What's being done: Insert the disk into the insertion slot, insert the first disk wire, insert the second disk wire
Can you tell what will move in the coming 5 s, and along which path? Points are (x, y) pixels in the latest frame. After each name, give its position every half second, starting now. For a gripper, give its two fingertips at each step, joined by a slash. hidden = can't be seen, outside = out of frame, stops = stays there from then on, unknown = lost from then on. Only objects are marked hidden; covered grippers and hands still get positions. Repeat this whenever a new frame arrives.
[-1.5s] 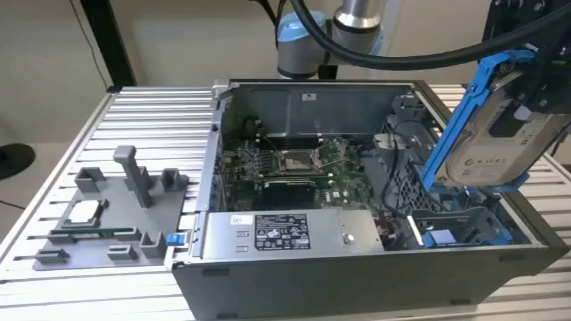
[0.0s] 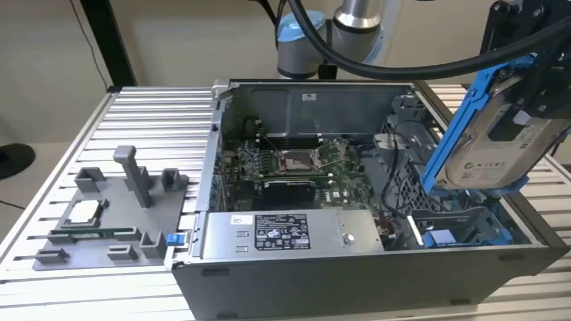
hard drive in blue caddy: (498, 129) (499, 132) (501, 134) (501, 136) (500, 137) (499, 139) (498, 141) (496, 143) stops
gripper: (493, 128)/(493, 128) (494, 133)/(494, 133) (495, 135)/(495, 135) (495, 136)/(495, 136) (494, 136)/(494, 136) (493, 139)/(493, 139) (491, 141)/(491, 141) (490, 144)/(490, 144) stops

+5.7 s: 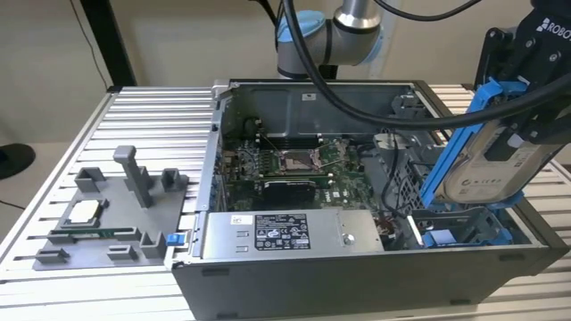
hard drive in blue caddy: (495, 147) (495, 151) (494, 156) (494, 160) (493, 164) (490, 167) (487, 170) (484, 174) (481, 177) stops
gripper: (488, 147)/(488, 147) (488, 150)/(488, 150) (487, 154)/(487, 154) (487, 158)/(487, 158) (487, 161)/(487, 161) (485, 165)/(485, 165) (481, 169)/(481, 169) (478, 171)/(478, 171) (475, 171)/(475, 171) stops

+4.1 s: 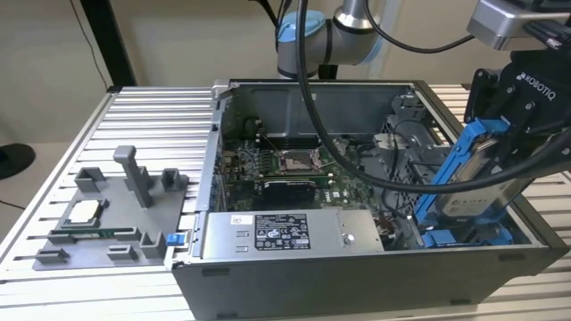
hard drive in blue caddy: (480, 177) (479, 179) (479, 180) (478, 181) (477, 182) (474, 185) (473, 185) stops
gripper: (475, 171)/(475, 171) (474, 173)/(474, 173) (473, 174)/(473, 174) (473, 175)/(473, 175) (474, 178)/(474, 178) stops

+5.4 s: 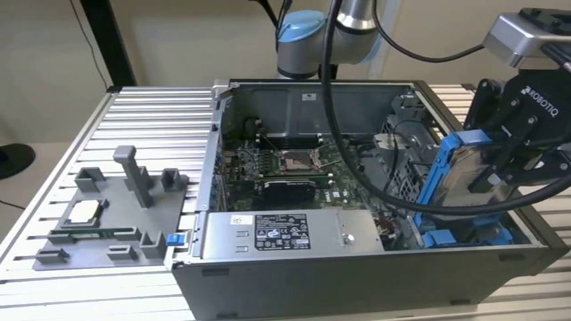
gripper: (471, 178)/(471, 178) (474, 175)/(474, 175) (477, 172)/(477, 172) (482, 172)/(482, 172) (480, 173)/(480, 173) (481, 172)/(481, 172) (481, 172)/(481, 172) (481, 172)/(481, 172) (471, 138)/(512, 197) (471, 138)/(512, 197) (481, 172)/(481, 172)

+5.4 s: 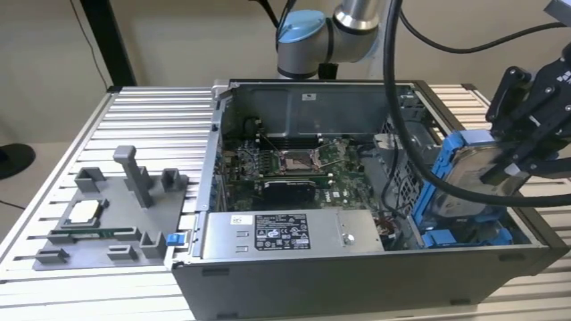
hard drive in blue caddy: (469, 182) (474, 180) (478, 178) (481, 178) (483, 179) (484, 182) (482, 185) (479, 188) (475, 193) (471, 199) (467, 205)
gripper: (482, 169)/(482, 169) (485, 167)/(485, 167) (494, 166)/(494, 166) (493, 164)/(493, 164) (499, 167)/(499, 167) (497, 171)/(497, 171) (494, 175)/(494, 175) (490, 179)/(490, 179) (486, 184)/(486, 184) (482, 189)/(482, 189) (480, 193)/(480, 193)

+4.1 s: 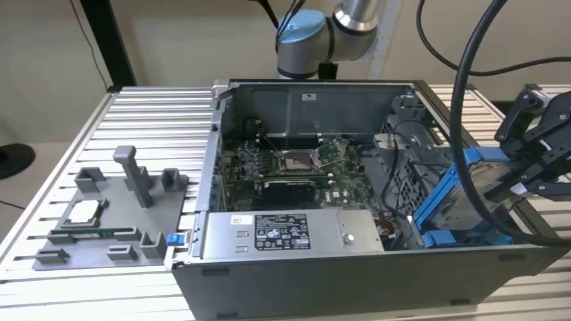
hard drive in blue caddy: (475, 193) (470, 200) (466, 207) (462, 213) (457, 223) (453, 233) stops
gripper: (486, 185)/(486, 185) (482, 190)/(482, 190) (480, 193)/(480, 193) (472, 160)/(510, 219) (472, 160)/(510, 219) (474, 156)/(513, 215) (478, 149)/(519, 209) (479, 147)/(520, 207) (480, 147)/(521, 207) (486, 150)/(528, 209) (494, 152)/(537, 211)

